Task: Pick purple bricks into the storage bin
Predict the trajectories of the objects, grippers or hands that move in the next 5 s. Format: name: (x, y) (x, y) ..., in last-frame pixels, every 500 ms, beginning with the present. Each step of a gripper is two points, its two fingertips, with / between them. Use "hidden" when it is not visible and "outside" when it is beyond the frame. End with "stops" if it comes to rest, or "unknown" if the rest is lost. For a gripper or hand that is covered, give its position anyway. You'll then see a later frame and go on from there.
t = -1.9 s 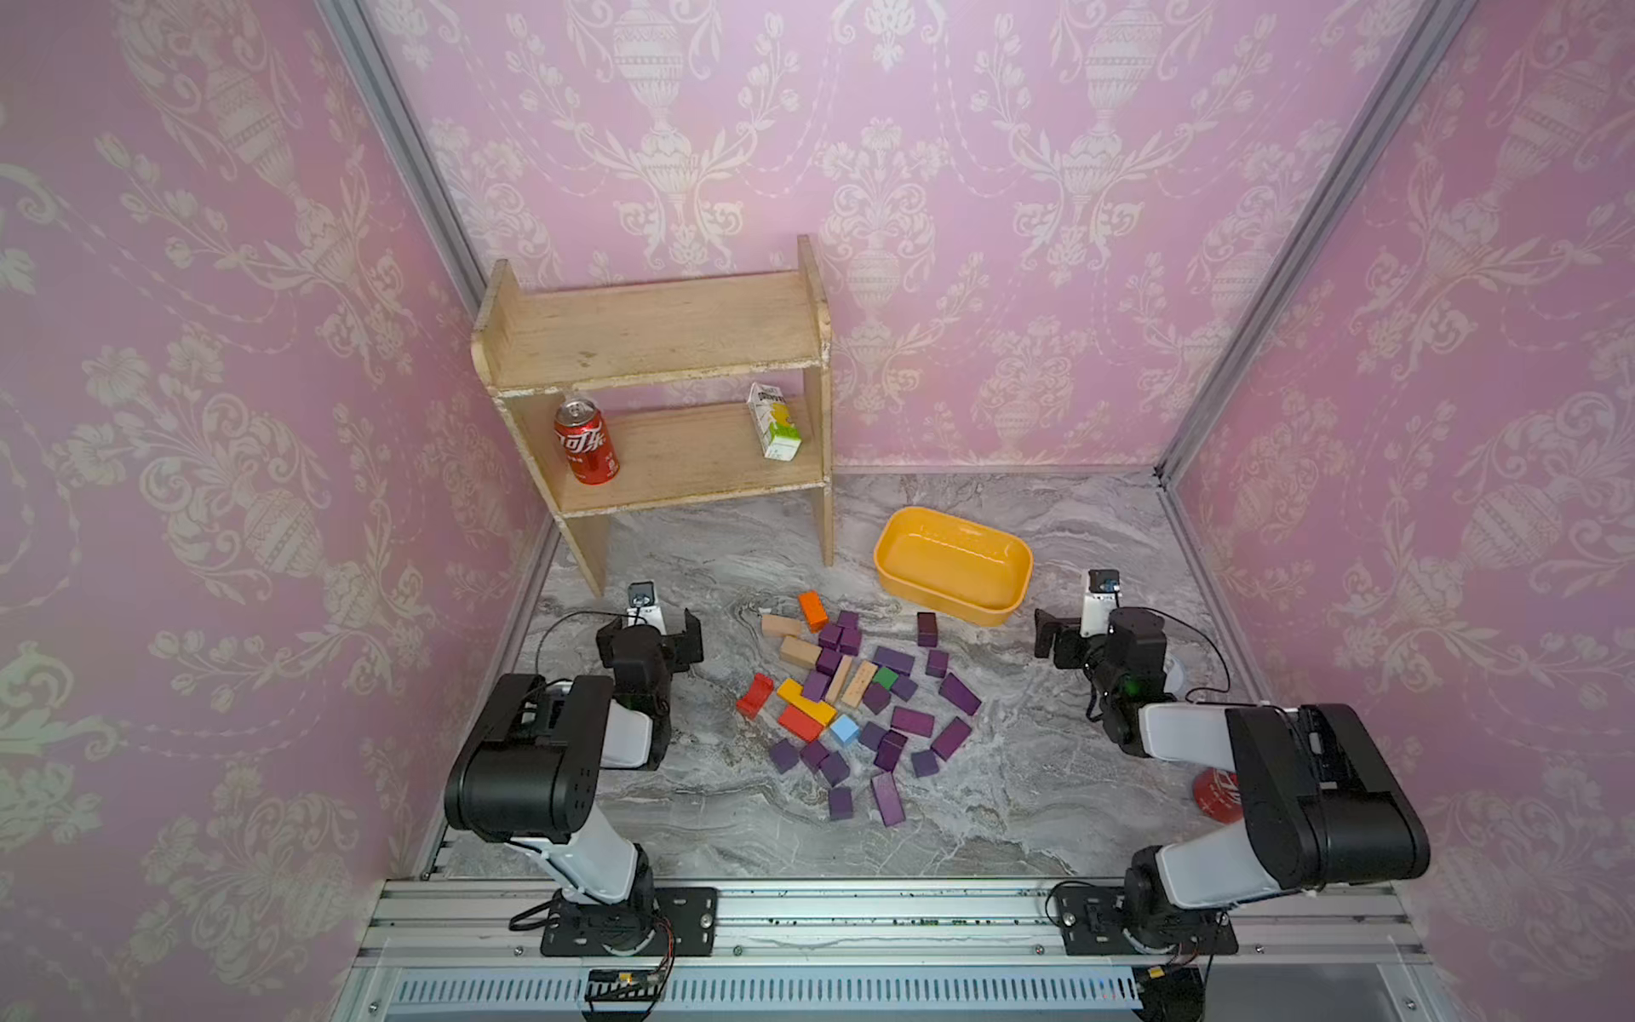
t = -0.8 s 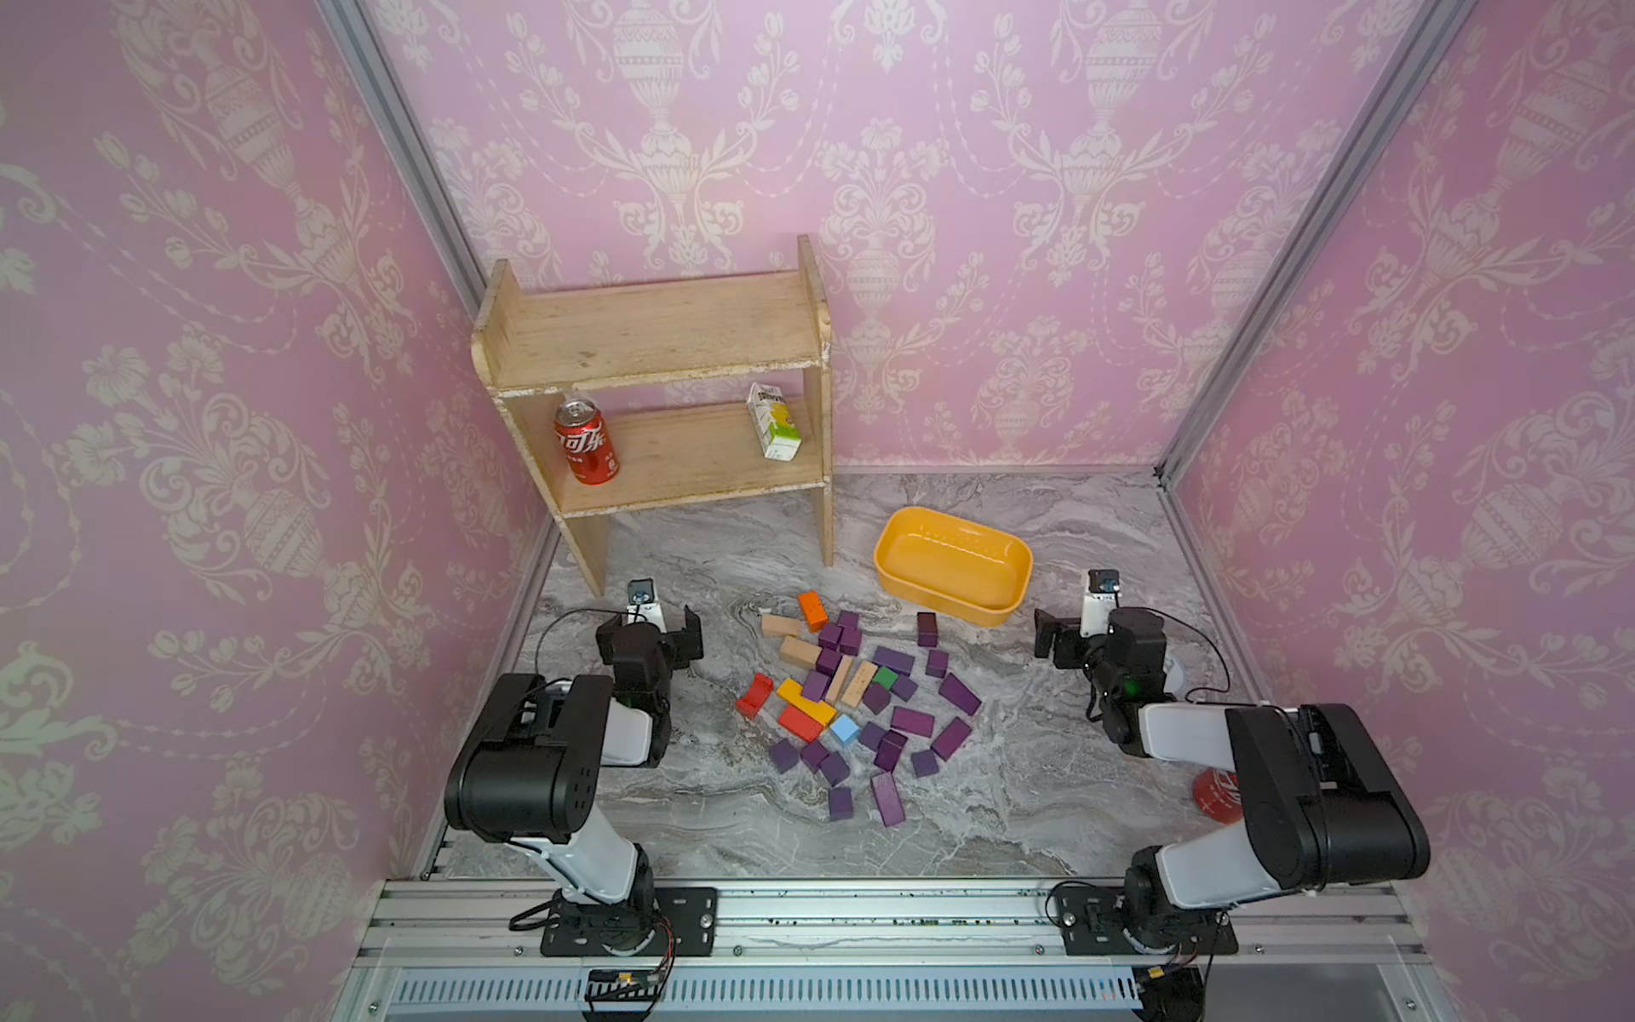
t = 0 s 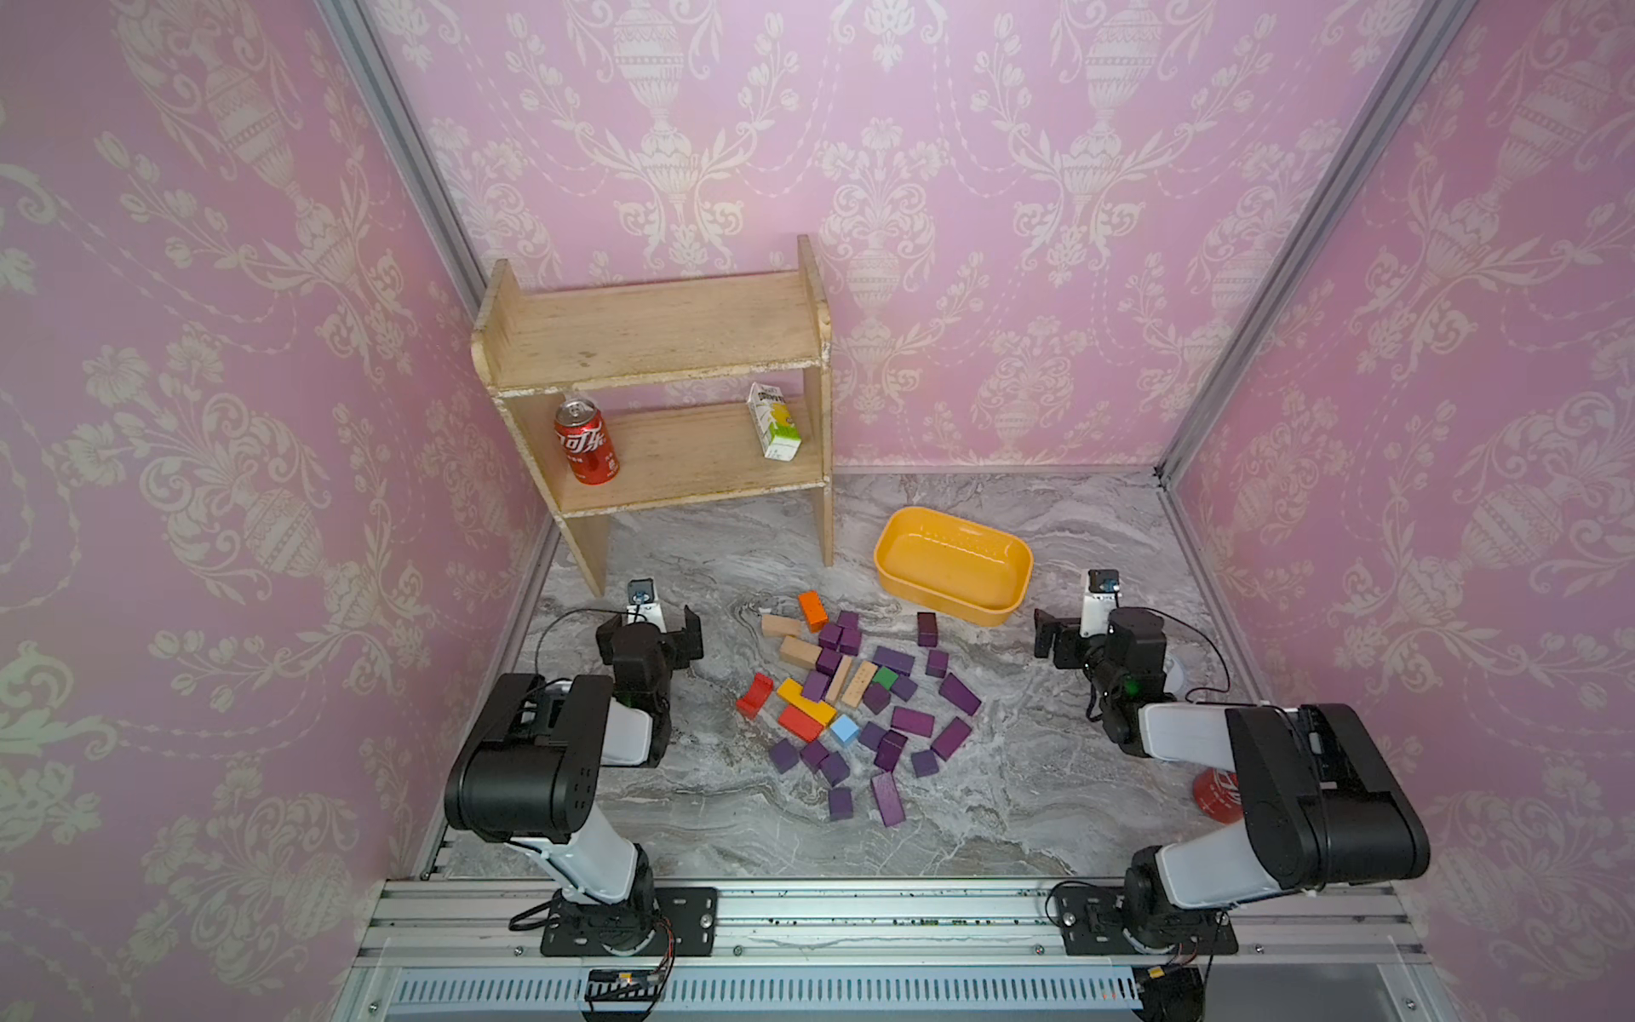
long purple brick: (958, 692) (958, 692) (958, 692) (958, 692) (958, 692) (958, 692) (958, 692) (958, 692) (954, 683) (949, 673) (945, 651)
robot's left gripper: (622, 616)/(685, 609) (622, 616)/(685, 609) (612, 586)/(681, 577) (651, 579)/(719, 572) (739, 545)/(808, 564) (761, 573)/(826, 598) (773, 578)/(837, 604) (776, 576)/(840, 600) (772, 580)/(836, 601) (764, 576)/(829, 594) (738, 570)/(807, 575)
robot's right gripper: (1037, 611)/(1099, 610) (1035, 610)/(1096, 608) (1022, 592)/(1084, 586) (993, 614)/(1053, 599) (966, 652)/(1020, 631) (952, 680)/(991, 661) (945, 700)/(975, 688) (944, 698)/(970, 688) (935, 688)/(954, 681) (936, 682)/(953, 676) (932, 631)/(950, 625)

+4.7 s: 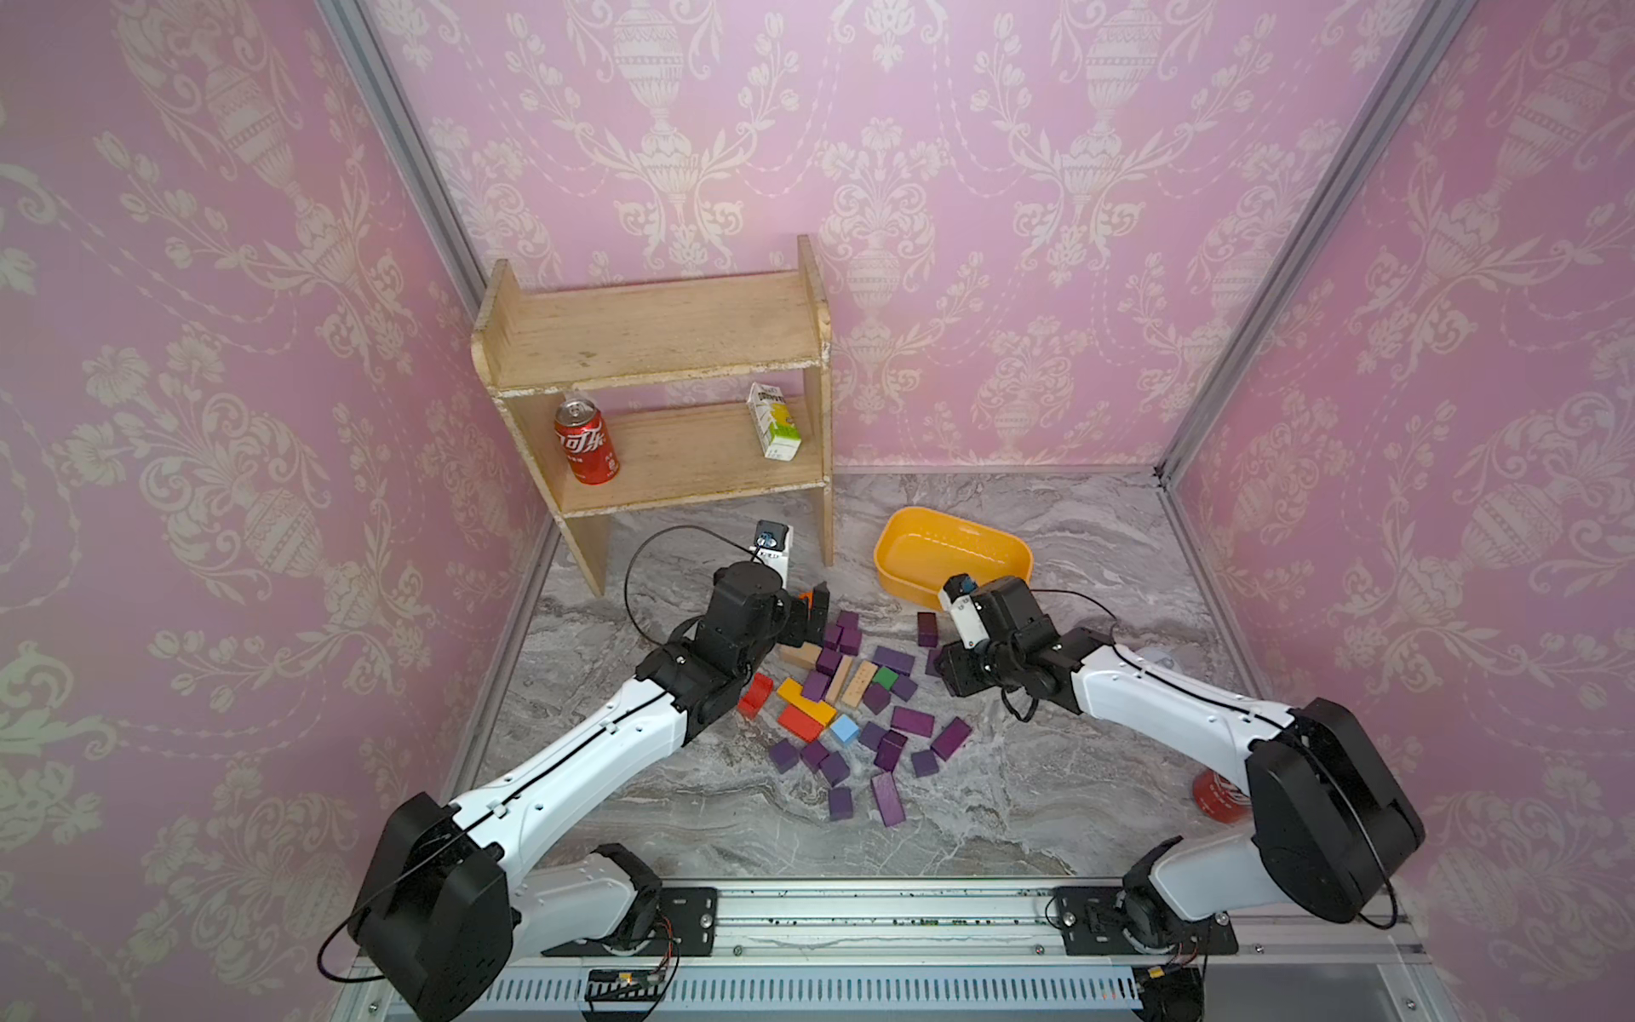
long purple brick: (948, 669) (944, 638) (939, 606) (935, 575) stops
robot's left gripper: (756, 572)/(824, 586) (717, 577)/(785, 574) (709, 587)/(778, 583) (683, 570)/(758, 567) (665, 561)/(742, 554) (721, 568)/(790, 567) (747, 579)/(811, 575) (748, 577)/(813, 575) (735, 575)/(803, 573) stops
robot's right gripper: (936, 664)/(954, 658) (929, 606)/(947, 599) (928, 535)/(945, 533) (940, 494)/(1001, 484) (963, 543)/(1024, 532) (963, 630)/(1015, 623) (934, 654)/(970, 652) (922, 661)/(953, 661) (922, 662)/(945, 662) (924, 659)/(943, 659) (929, 619)/(948, 619)

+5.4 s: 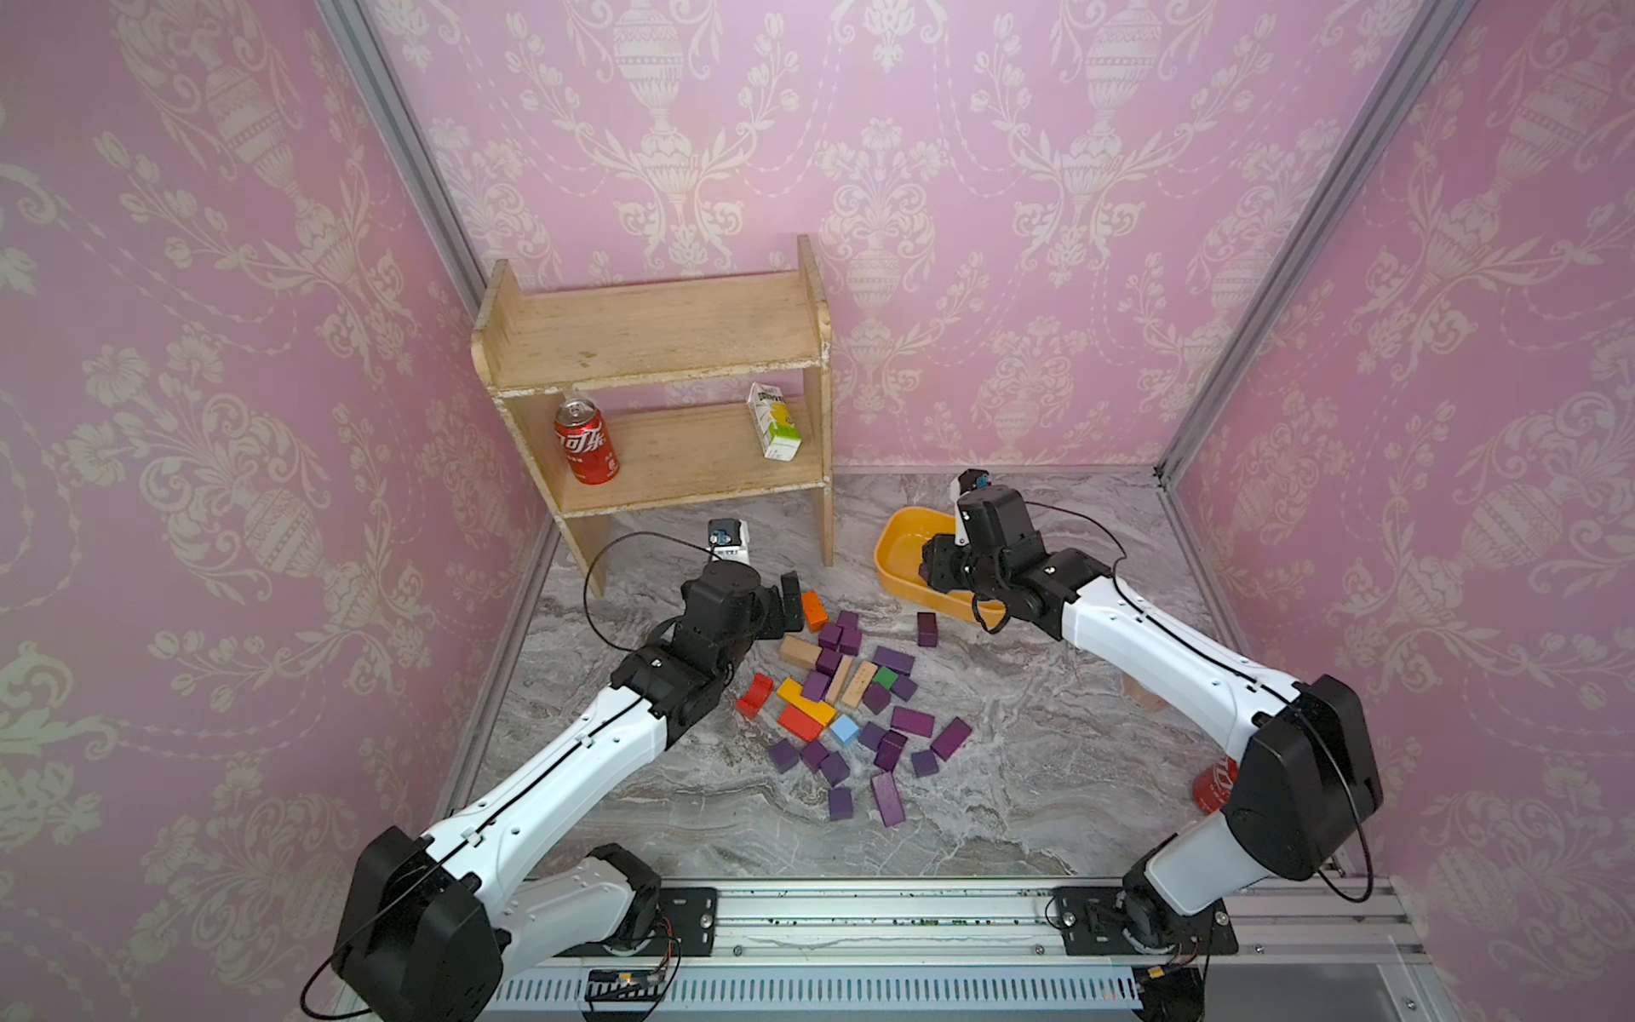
robot's left gripper: (726, 580)/(795, 577) (721, 578)/(790, 575) (720, 578)/(790, 576) (717, 541)/(791, 546) (765, 542)/(832, 549) (766, 555)/(832, 556) (759, 561)/(825, 562) stops
robot's right gripper: (927, 550)/(947, 551) (937, 531)/(971, 533) (934, 524)/(984, 524) (953, 627)/(1006, 621) (953, 645)/(1005, 641) (941, 657)/(982, 655) (915, 657)/(950, 654) (912, 638)/(940, 637) (914, 631)/(934, 631) (920, 647)/(940, 646) (938, 609)/(958, 609)

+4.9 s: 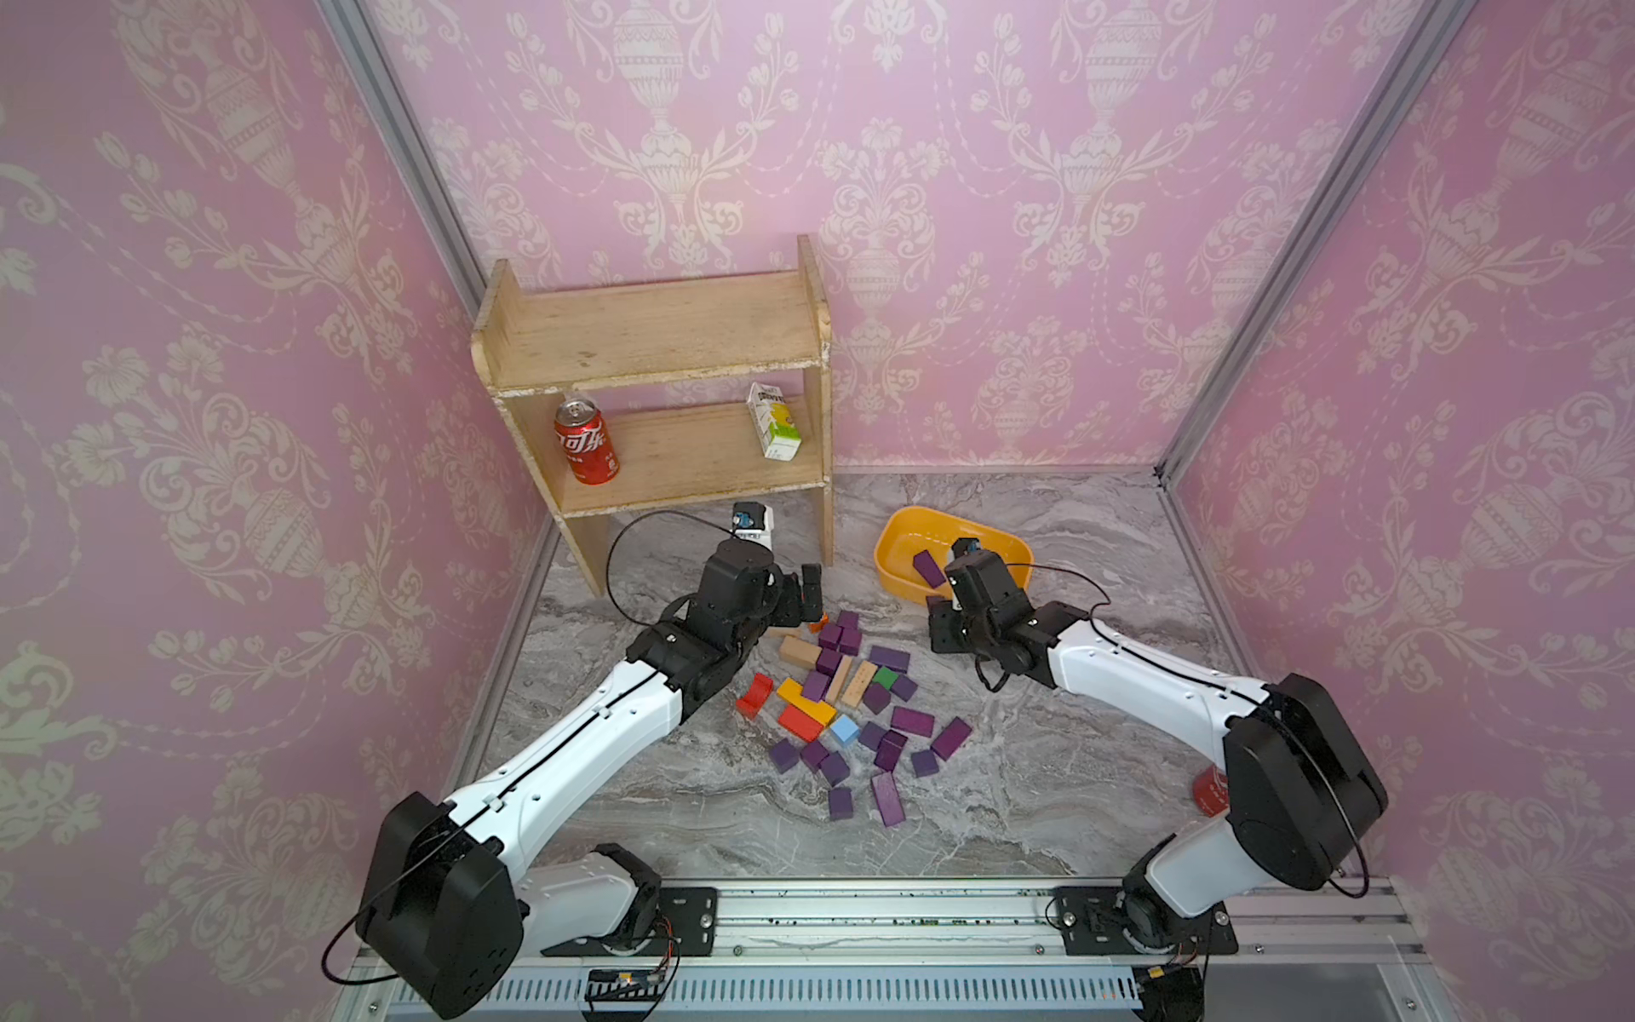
robot's left gripper: (752, 568)/(819, 570) (731, 573)/(800, 573) (723, 576)/(793, 576) (741, 584)/(808, 584) (756, 602)/(820, 602) (758, 606)/(822, 605) (759, 601)/(823, 600) stops
robot's right gripper: (932, 618)/(952, 618) (949, 567)/(970, 569) (934, 560)/(983, 564) (929, 639)/(979, 638) (935, 671)/(973, 667) (923, 685)/(956, 679) (906, 694)/(936, 684) (898, 687)/(925, 676) (898, 684)/(920, 675) (909, 686)/(925, 680) (895, 645)/(913, 638)

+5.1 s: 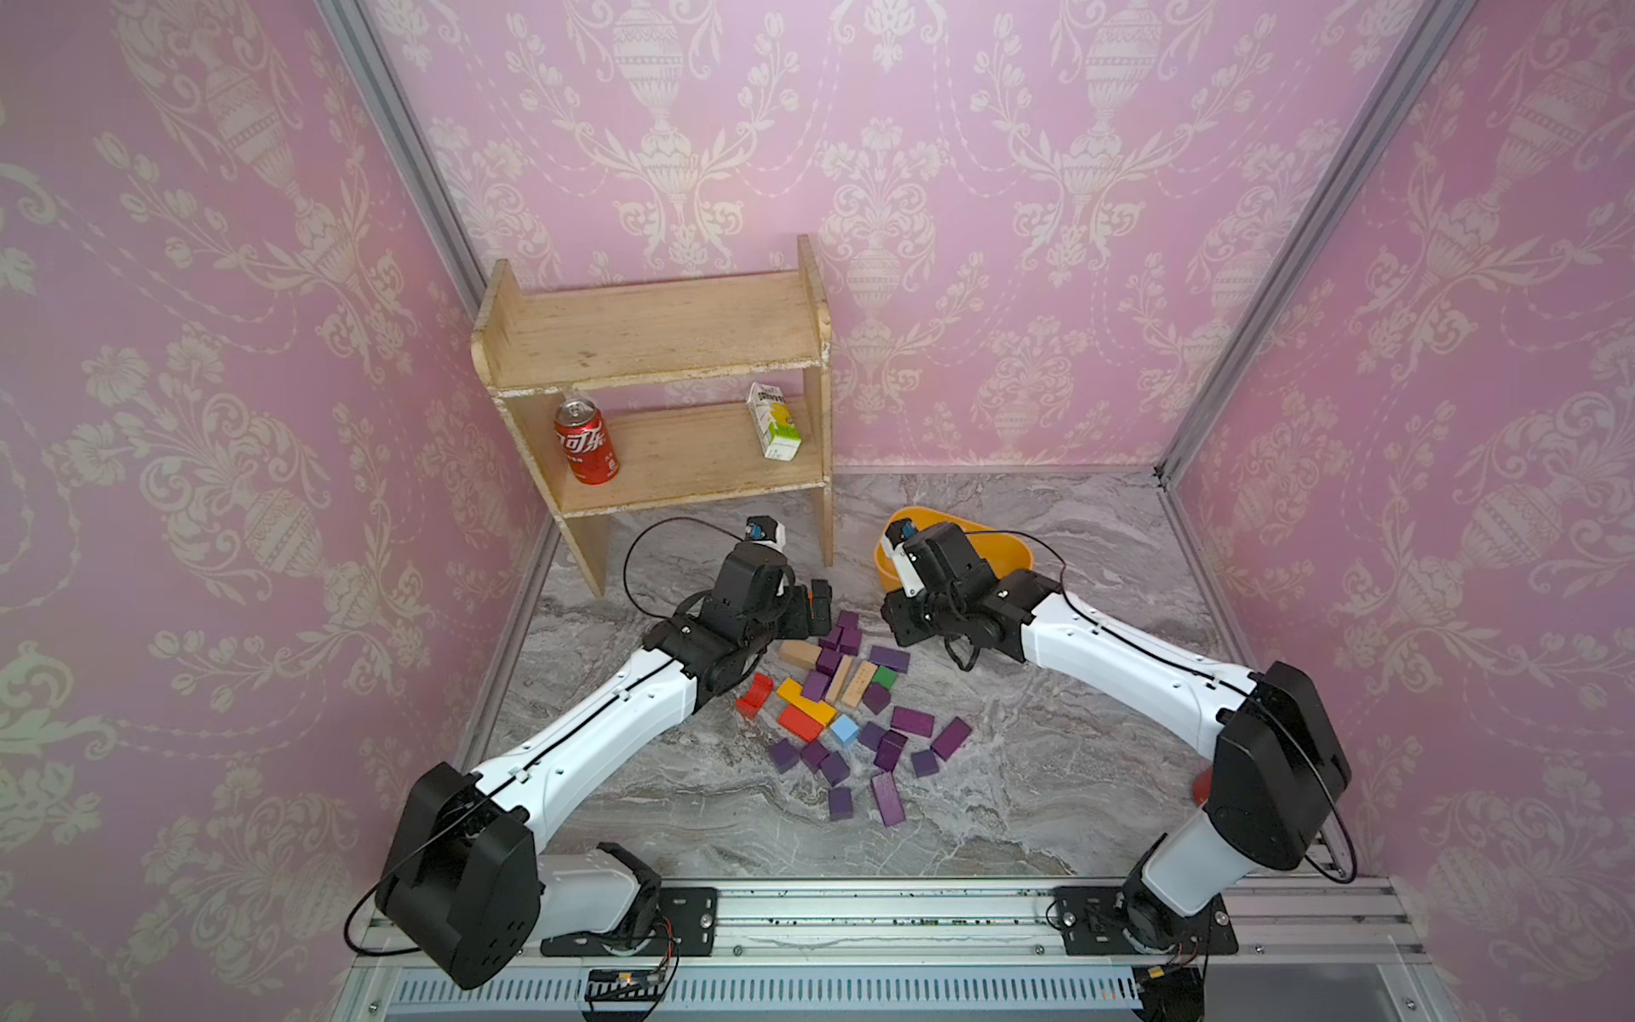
robot's left gripper: (766, 593)/(829, 592) (755, 588)/(820, 587) (752, 590)/(818, 589) (760, 589)/(824, 589) (758, 586)/(823, 586) (740, 656)/(803, 658) stops
robot's right gripper: (886, 610)/(903, 603) (919, 551)/(936, 548) (934, 534)/(982, 528) (982, 582)/(1039, 572) (1009, 628)/(1068, 617) (977, 681)/(1019, 669) (931, 696)/(967, 683) (888, 699)/(919, 684) (873, 694)/(898, 681) stops

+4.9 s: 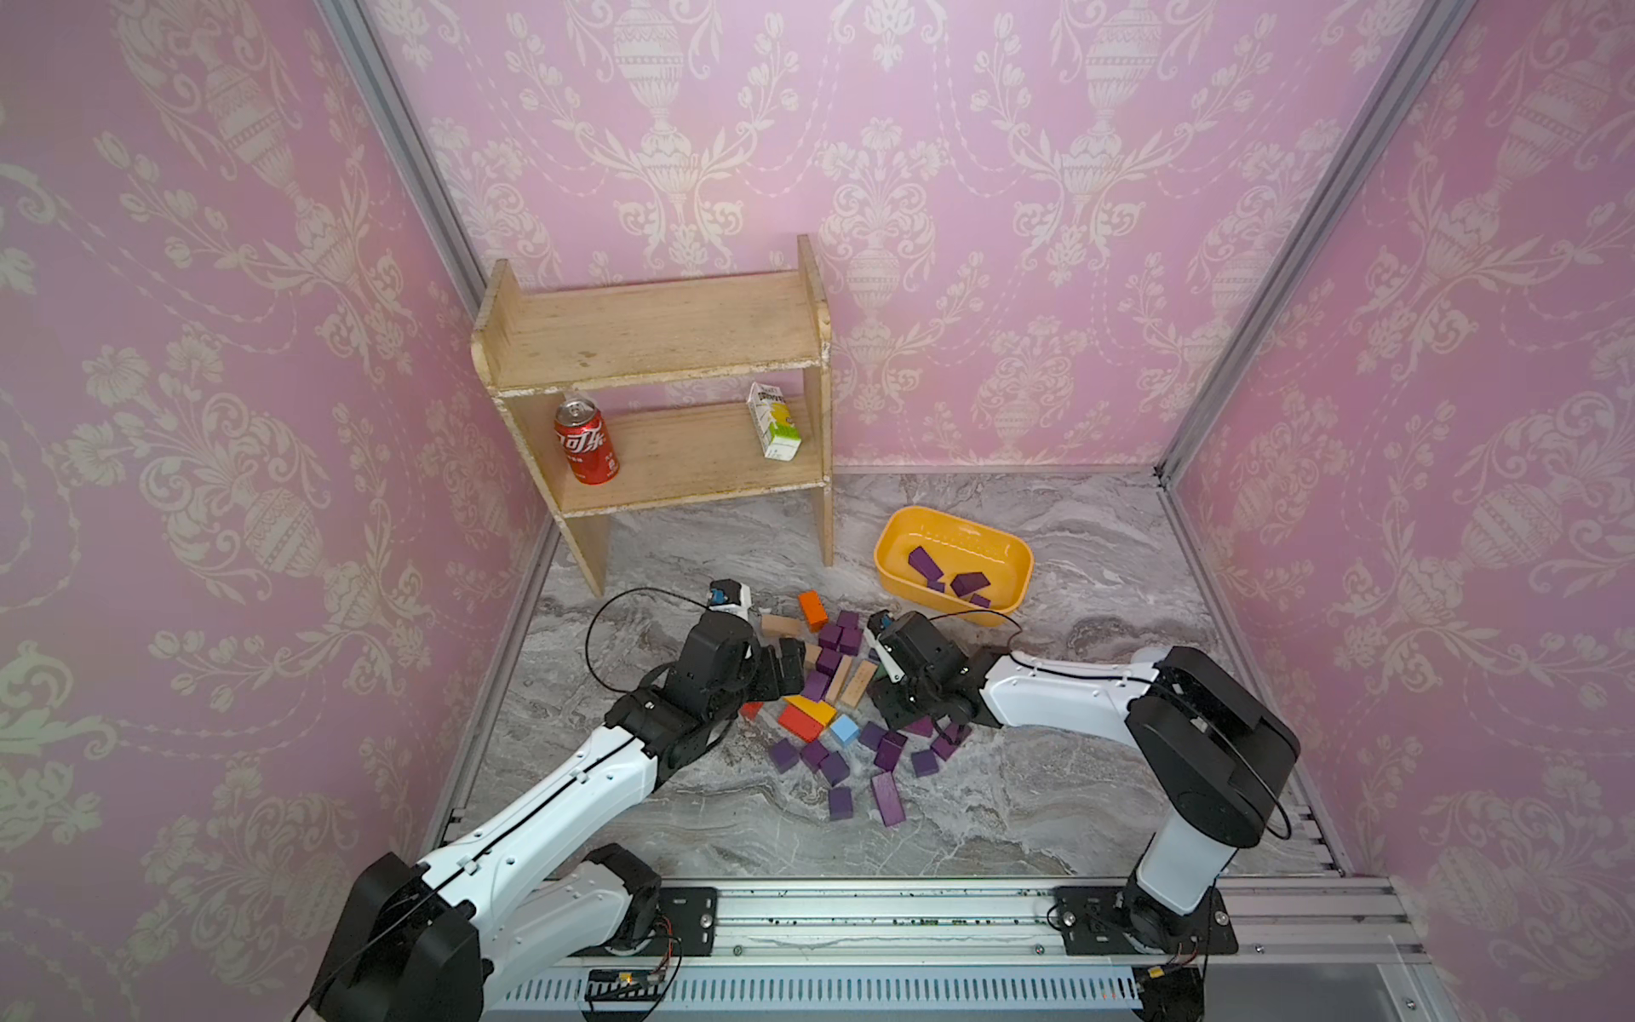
robot's left gripper: (741, 653)/(803, 648) (741, 653)/(803, 648) (750, 638)/(813, 634) (761, 617)/(824, 617) (761, 622)/(822, 632) (775, 639)/(829, 651) (779, 656)/(822, 665) (791, 661)/(826, 670) (793, 679)/(824, 691) (799, 681)/(828, 692) (809, 678)/(828, 686)
robot's right gripper: (875, 699)/(892, 690) (886, 656)/(905, 647) (950, 577)/(970, 574) (929, 546)/(977, 544) (937, 535)/(987, 532) (949, 598)/(988, 594) (955, 624)/(1003, 615) (958, 648)/(1010, 635) (959, 657)/(1012, 644) stops

